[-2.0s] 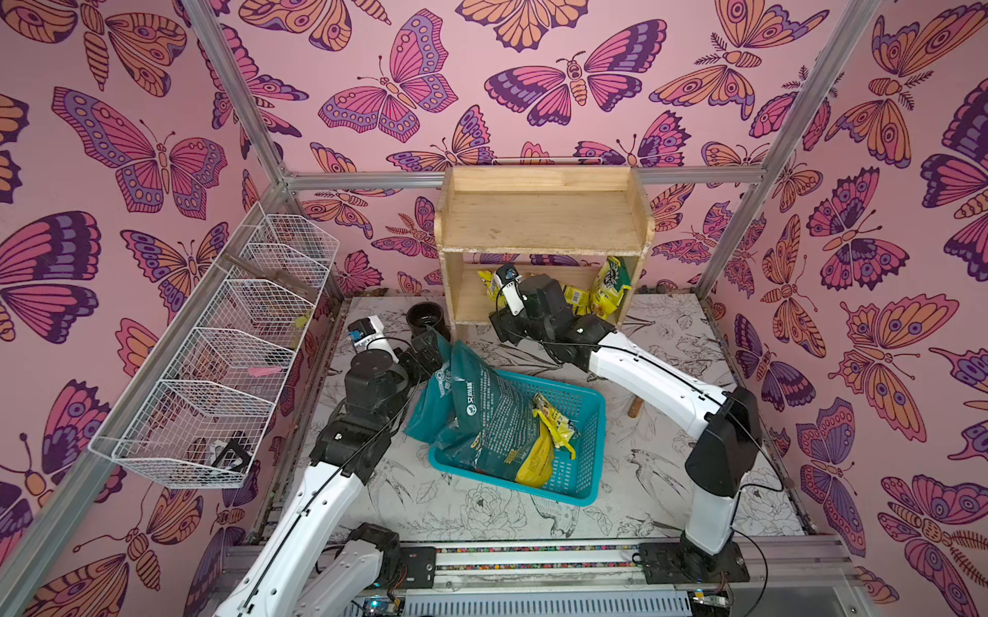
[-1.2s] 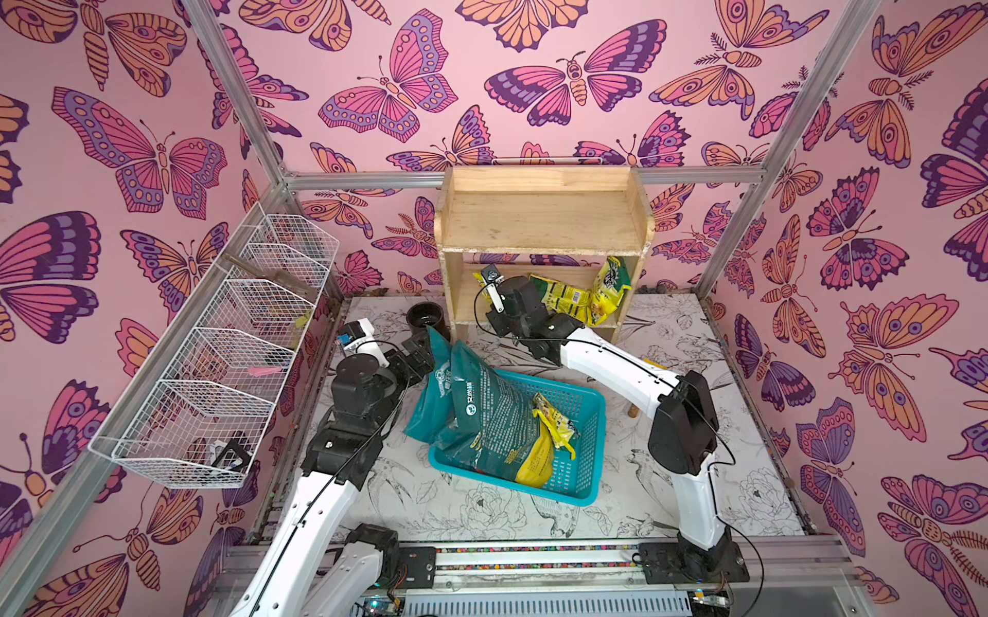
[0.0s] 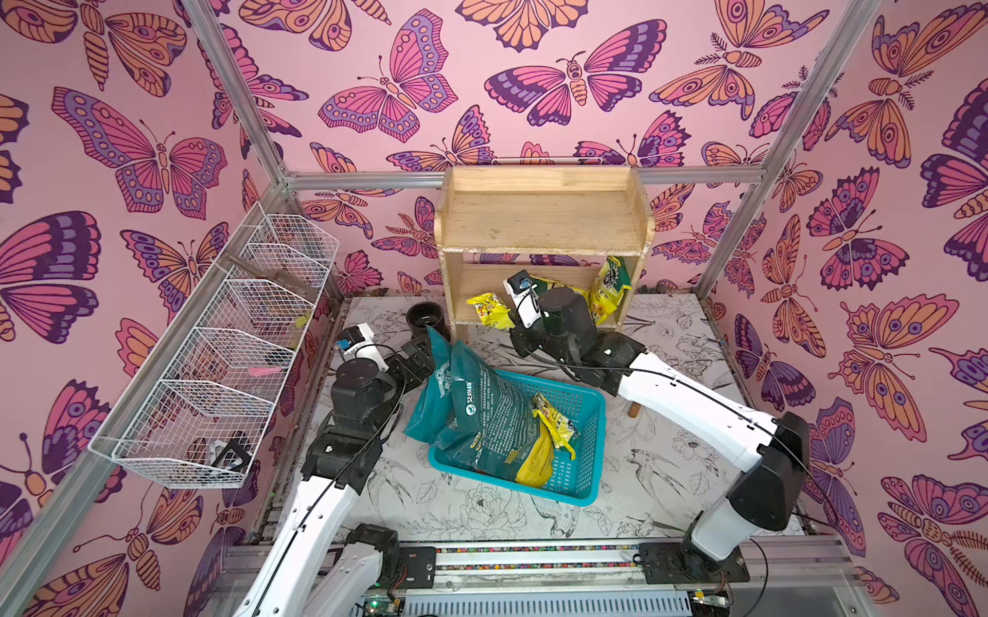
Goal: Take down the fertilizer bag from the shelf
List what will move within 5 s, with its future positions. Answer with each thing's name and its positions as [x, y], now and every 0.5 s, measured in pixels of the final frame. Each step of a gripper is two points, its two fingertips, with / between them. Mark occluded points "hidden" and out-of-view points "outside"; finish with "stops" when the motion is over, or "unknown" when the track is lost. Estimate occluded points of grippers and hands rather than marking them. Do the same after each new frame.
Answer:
small yellow fertilizer bag: [496, 312] [529, 330] [556, 401] [560, 413] stops
robot's right gripper: [510, 314]/[511, 314] [548, 336]/[548, 335] [571, 396]/[572, 395] [569, 410]/[570, 410] [557, 419]/[570, 417] [539, 369]/[571, 358] [533, 347]/[564, 331] [535, 333]/[563, 316] [530, 316]/[559, 300] [539, 310]/[558, 302] [546, 305]/[548, 304]

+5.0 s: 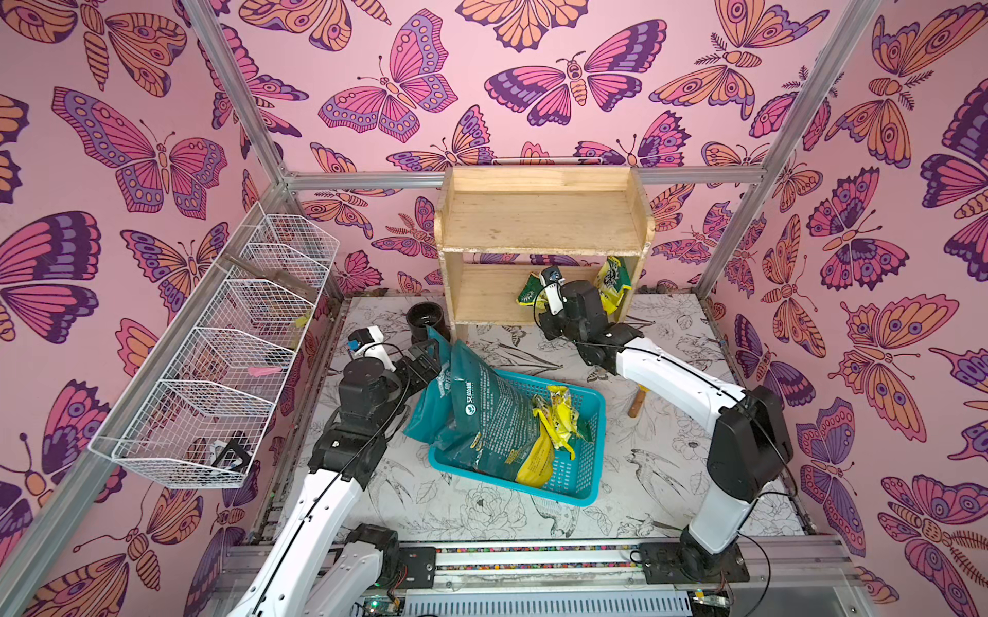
yellow and green fertilizer bag: [550, 296] [543, 307] [534, 328] [544, 385] [564, 443] [559, 462] stops
robot's left gripper: [410, 360]/[436, 342] [410, 360]/[436, 342] [410, 360]/[436, 341] [410, 360]/[436, 341] [409, 357]/[435, 338] [409, 356]/[435, 338] [409, 356]/[434, 338] [439, 344]/[471, 337] [450, 343]/[485, 340] [474, 343]/[508, 345] [479, 340]/[513, 342]
robot's right gripper: [546, 305]/[548, 304] [541, 305]/[542, 304] [536, 315]/[538, 314] [548, 397]/[550, 396] [567, 440]/[568, 439] [555, 460]/[557, 459] [557, 462]/[558, 461] [552, 418]/[578, 407] [630, 345]/[665, 347] [601, 314]/[629, 317] [604, 290]/[634, 291]

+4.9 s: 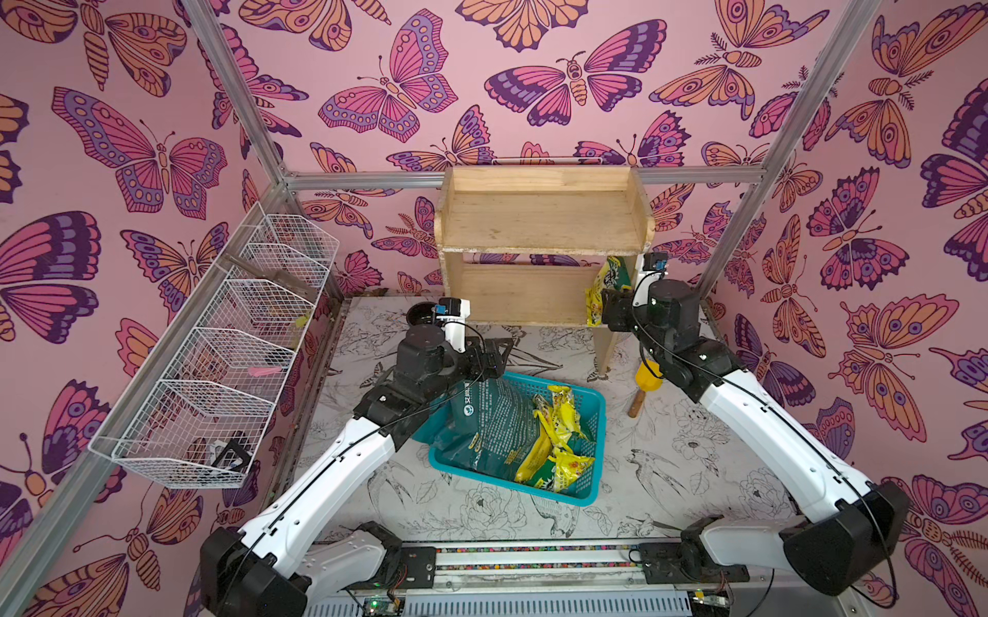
yellow and green fertilizer bag: [608, 290] [605, 290] [599, 294] [580, 317] [561, 367] [556, 401] [552, 402] [551, 396] [551, 415] [548, 418] [554, 412]
robot's left gripper: [479, 340]/[513, 342] [478, 338]/[511, 340] [476, 337]/[510, 339] [470, 338]/[505, 339] [445, 335]/[482, 332] [438, 338]/[475, 334] [438, 344]/[475, 339] [439, 345]/[476, 340] [440, 345]/[476, 341] [434, 345]/[471, 339] [342, 332]/[392, 315]
robot's right gripper: [603, 292]/[633, 293] [610, 290]/[624, 290] [602, 291]/[604, 291] [592, 301]/[594, 301] [571, 364]/[573, 363] [567, 403]/[568, 402] [554, 373]/[556, 372] [549, 375]/[550, 374] [545, 425]/[546, 424] [534, 431]/[550, 422] [617, 344]/[646, 345]

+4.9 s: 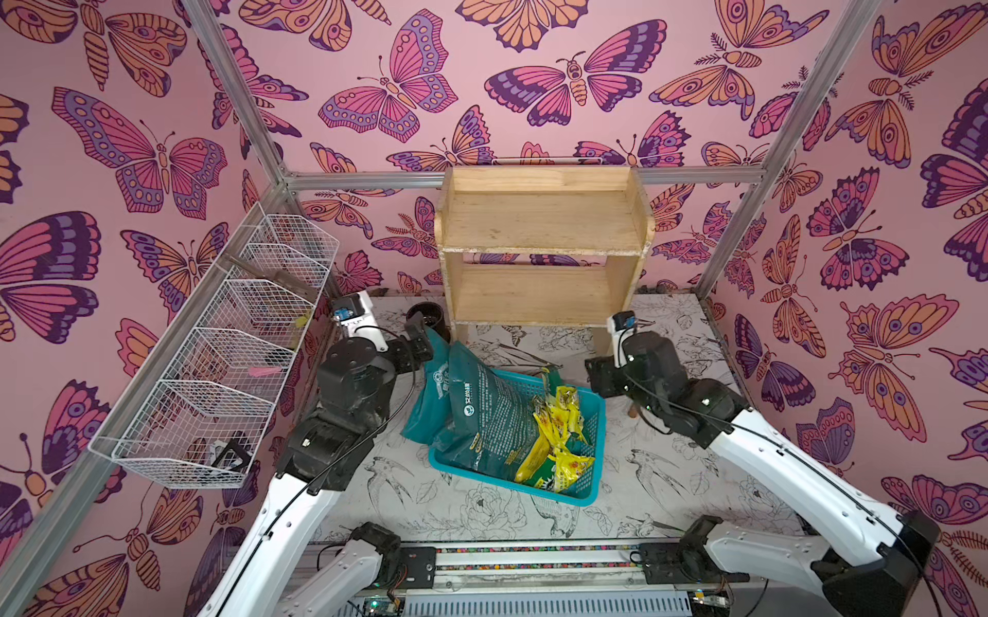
robot's left gripper: [373, 327]/[420, 315] [330, 369]/[374, 349] [325, 398]/[365, 381] [352, 390]/[390, 377] [373, 386]/[411, 379] stops
robot's right gripper: [586, 363]/[613, 359] [683, 350]/[713, 358] [686, 378]/[715, 385] [672, 374]/[703, 380] [655, 379]/[694, 384] stops

